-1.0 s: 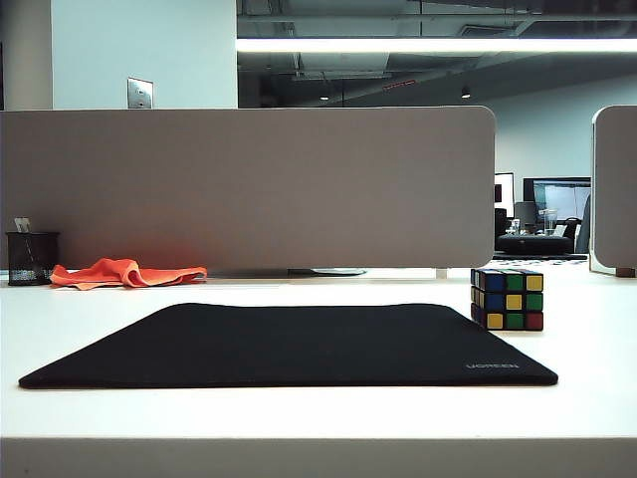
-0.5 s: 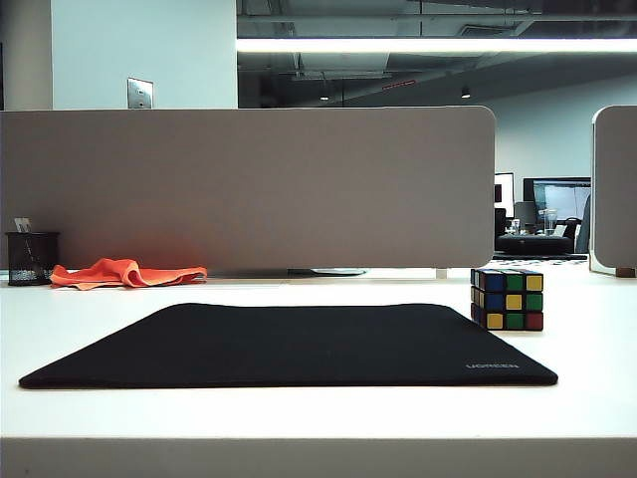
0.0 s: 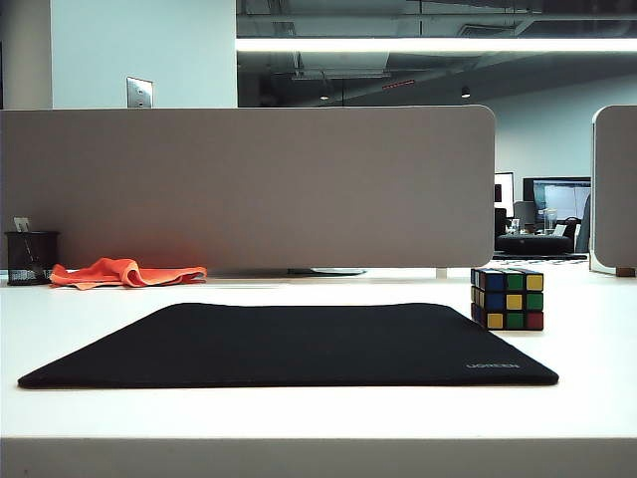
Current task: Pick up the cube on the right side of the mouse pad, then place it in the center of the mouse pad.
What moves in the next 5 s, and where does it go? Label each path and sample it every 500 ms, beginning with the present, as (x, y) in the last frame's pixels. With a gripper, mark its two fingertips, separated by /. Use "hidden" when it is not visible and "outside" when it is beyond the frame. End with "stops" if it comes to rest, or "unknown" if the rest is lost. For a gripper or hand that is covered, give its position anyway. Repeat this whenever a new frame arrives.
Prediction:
Rubik's cube: (508, 299) (508, 299) (508, 299) (508, 299) (508, 299) (508, 299) (508, 299) (508, 299) (504, 270) (464, 161) (347, 181)
robot's left gripper: outside outside outside (73, 26)/(106, 6) (72, 43)/(127, 10) (71, 45)/(128, 9) (71, 45)/(128, 10) (71, 47)/(128, 12) (70, 50)/(127, 14) (67, 54)/(125, 19) (57, 76)/(116, 42)
robot's right gripper: outside outside outside (551, 18)/(628, 34) (509, 163)/(588, 172) (479, 229)/(554, 233) (472, 287)/(547, 288) (478, 287)/(538, 288) (481, 273)/(536, 275) (429, 121)/(481, 131) (316, 157)/(368, 169)

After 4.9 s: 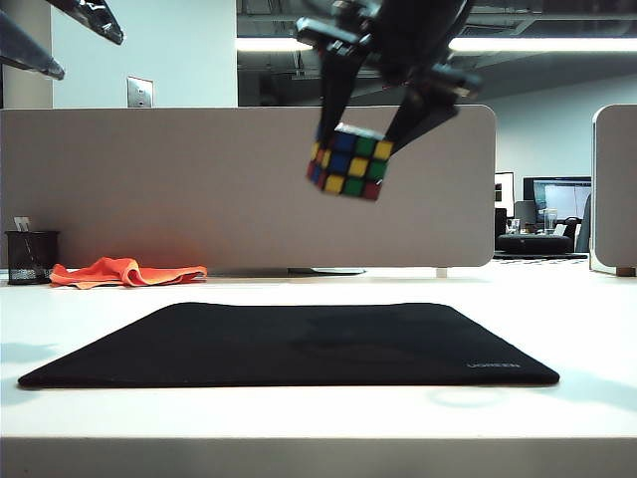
Rubik's cube: (349, 162) (333, 284) (327, 299) stops
robot's left gripper: (59, 73)/(117, 39) (53, 84)/(112, 50) (53, 84)/(112, 50) (81, 58)/(84, 56) (20, 10)/(21, 10) outside outside outside outside outside outside
robot's right gripper: (325, 143)/(378, 156) (304, 271)/(358, 274) (277, 215)/(346, 226) (470, 124)/(477, 125) (576, 14)/(576, 15) outside outside outside outside outside outside

